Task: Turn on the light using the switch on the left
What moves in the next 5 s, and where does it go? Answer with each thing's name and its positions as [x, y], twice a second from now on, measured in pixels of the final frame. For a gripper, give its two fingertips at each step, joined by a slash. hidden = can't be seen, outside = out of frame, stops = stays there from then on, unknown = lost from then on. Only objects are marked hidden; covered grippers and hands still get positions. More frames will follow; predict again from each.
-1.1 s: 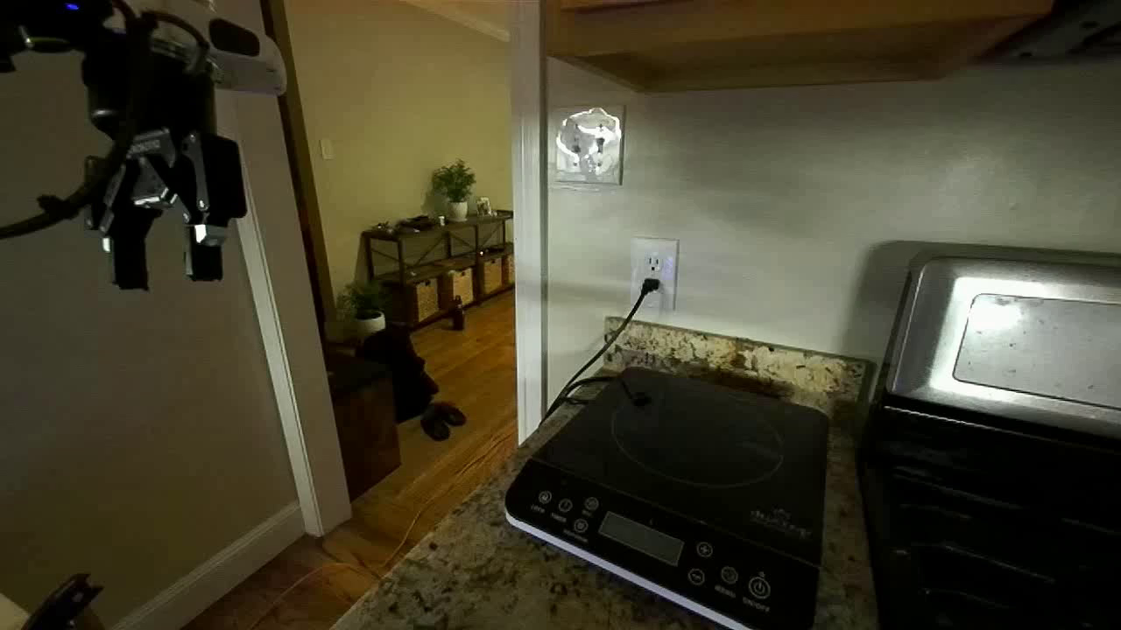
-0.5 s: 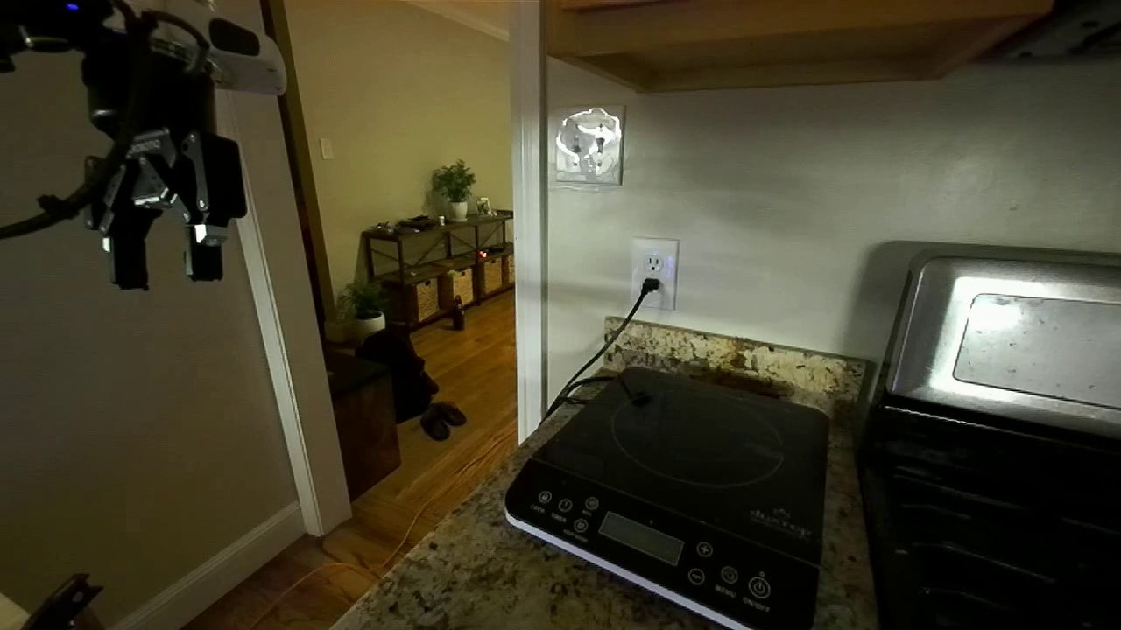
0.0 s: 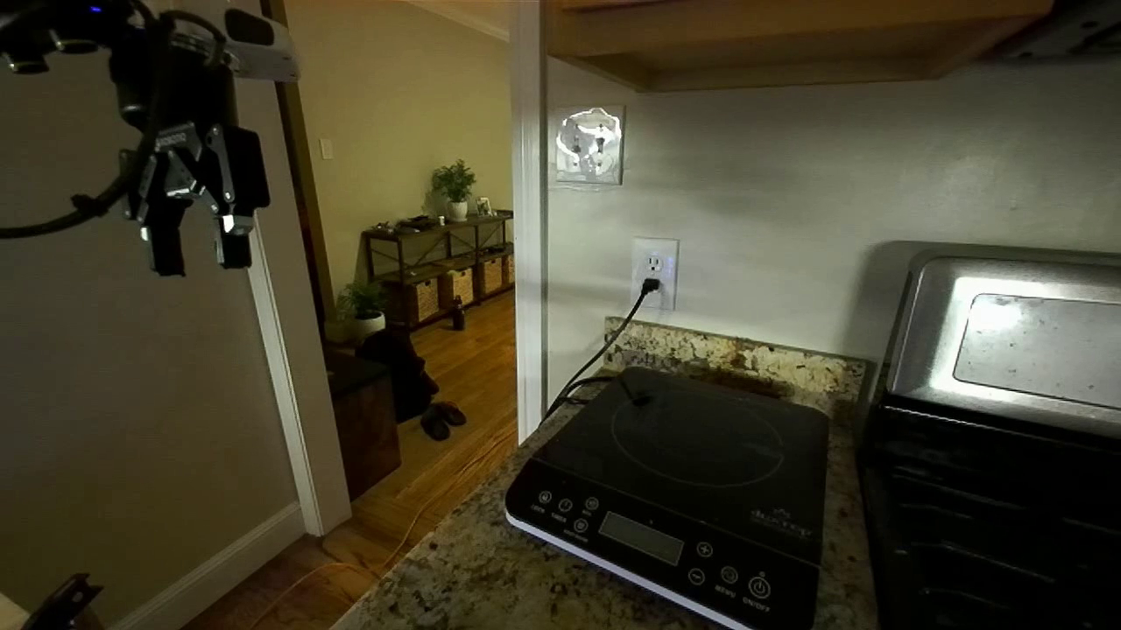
gripper: [235, 267]/[172, 272] [333, 225]/[294, 223] [412, 202]/[385, 190] [416, 200]/[389, 188] [471, 177]/[450, 157] [483, 173]/[468, 145] [490, 166]/[478, 133] [518, 190]/[518, 144] [543, 193]/[547, 142] stops

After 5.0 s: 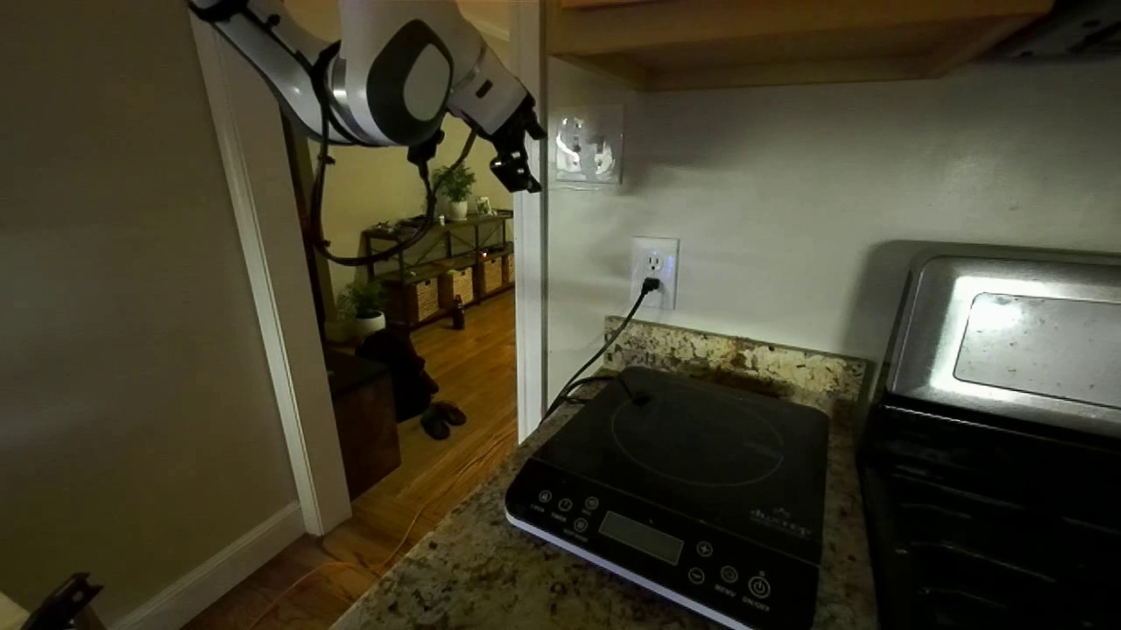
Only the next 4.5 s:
gripper: [536, 188]/[540, 139] [549, 174]/[552, 126] [571, 173]/[573, 130] [574, 156]/[575, 135] [574, 157]/[574, 154] [570, 152]/[570, 148] [548, 123]/[547, 118] [530, 171]/[528, 149] [494, 188]/[493, 162] [455, 225]/[454, 211]

